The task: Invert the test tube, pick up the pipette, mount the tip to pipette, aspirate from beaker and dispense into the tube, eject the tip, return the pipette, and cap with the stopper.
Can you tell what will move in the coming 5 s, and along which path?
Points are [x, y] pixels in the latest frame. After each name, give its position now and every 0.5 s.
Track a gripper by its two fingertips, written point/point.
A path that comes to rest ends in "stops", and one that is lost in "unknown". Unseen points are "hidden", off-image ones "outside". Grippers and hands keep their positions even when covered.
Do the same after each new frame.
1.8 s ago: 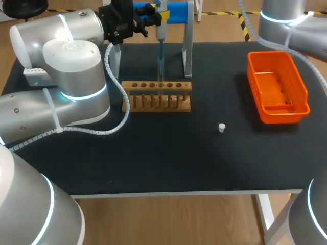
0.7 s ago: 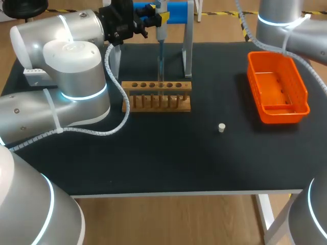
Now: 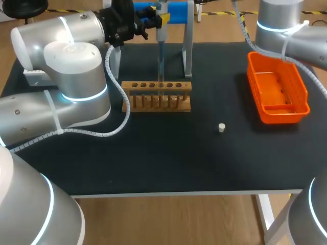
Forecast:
robot's right gripper: outside outside outside [195, 26]/[189, 6] [196, 65]/[191, 46] [181, 73]/[176, 57] [169, 78]/[165, 62] [160, 84]/[156, 67] [155, 85]/[153, 68] [156, 88]/[155, 70] [156, 88]/[155, 70]

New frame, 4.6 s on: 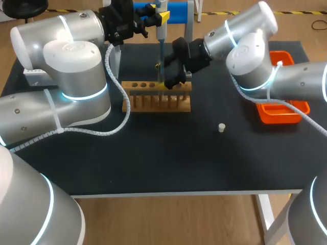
white and blue pipette: [161, 23] [161, 23] [162, 21] [162, 17] [163, 15] [164, 10] [165, 7] [158, 5] [147, 6] [128, 37] [127, 65]
robot's left gripper: [165, 8]/[169, 12] [165, 8]/[169, 12] [165, 5]/[169, 10] [166, 1]/[170, 6] outside/[172, 3] outside outside outside outside [128, 21]/[133, 27] [130, 53]/[134, 59]

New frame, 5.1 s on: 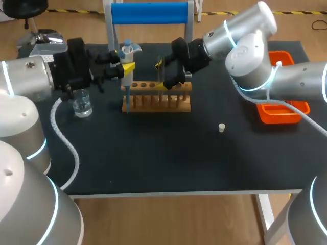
white and blue pipette: [128, 70] [142, 80] [152, 79] stops
robot's left gripper: [131, 57]/[134, 63] [147, 66]/[149, 73] [158, 66]/[160, 73] stops
robot's right gripper: [156, 88]/[155, 70] [156, 88]/[155, 70] [156, 88]/[155, 70] [156, 88]/[155, 70] [164, 90]/[164, 72] [180, 94]/[179, 72] [186, 100]/[184, 77] [178, 98]/[175, 76] [168, 94]/[165, 77] [161, 93]/[158, 78] [156, 91]/[153, 77]

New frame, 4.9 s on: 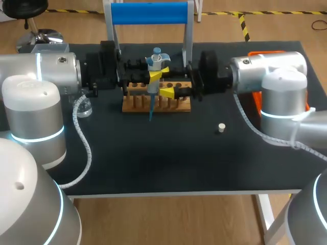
white and blue pipette: [154, 78] [154, 78] [154, 78] [154, 78] [154, 77] [154, 76] [158, 75] [191, 63] [214, 58] [218, 58] [236, 52]
robot's left gripper: [160, 65]/[162, 72] [160, 65]/[162, 72] [160, 65]/[162, 72] [159, 65]/[161, 71] [160, 65]/[162, 72] [159, 64]/[161, 71] [157, 57]/[164, 80] stops
robot's right gripper: [157, 91]/[155, 77] [150, 89]/[147, 75] [145, 84]/[142, 71] [143, 83]/[141, 72] [142, 83]/[140, 73] [142, 82]/[141, 76] [147, 81]/[145, 75] [177, 70]/[175, 64] [206, 64]/[204, 59] [206, 64]/[204, 58] [217, 62]/[214, 56]

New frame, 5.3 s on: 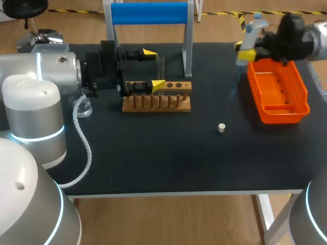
white and blue pipette: [248, 48] [284, 40] [302, 39] [307, 43] [309, 46] stops
robot's left gripper: [157, 57]/[164, 80] [157, 57]/[164, 80] [157, 57]/[164, 80] [157, 57]/[164, 80] [157, 57]/[164, 80] [157, 57]/[164, 80] [157, 57]/[164, 80] [157, 57]/[164, 80] [166, 51]/[175, 73] [206, 38]/[217, 58] [247, 26]/[260, 45]
robot's right gripper: [236, 54]/[233, 49] [274, 45]/[271, 39] [291, 42]/[289, 37] [299, 46]/[296, 41] [300, 50]/[297, 45] stops

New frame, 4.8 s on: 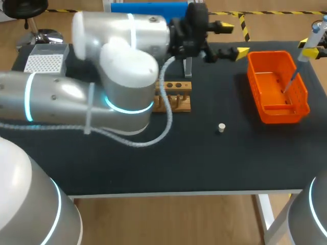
robot's left gripper: [235, 29]/[248, 49] [264, 26]/[276, 43] [278, 33]/[280, 36] [285, 33]/[285, 33] [301, 28]/[301, 28] [310, 21]/[310, 21] [316, 18]/[316, 18] [321, 19]/[321, 19] [321, 21]/[321, 21] [321, 22]/[321, 22] [321, 24]/[321, 24]

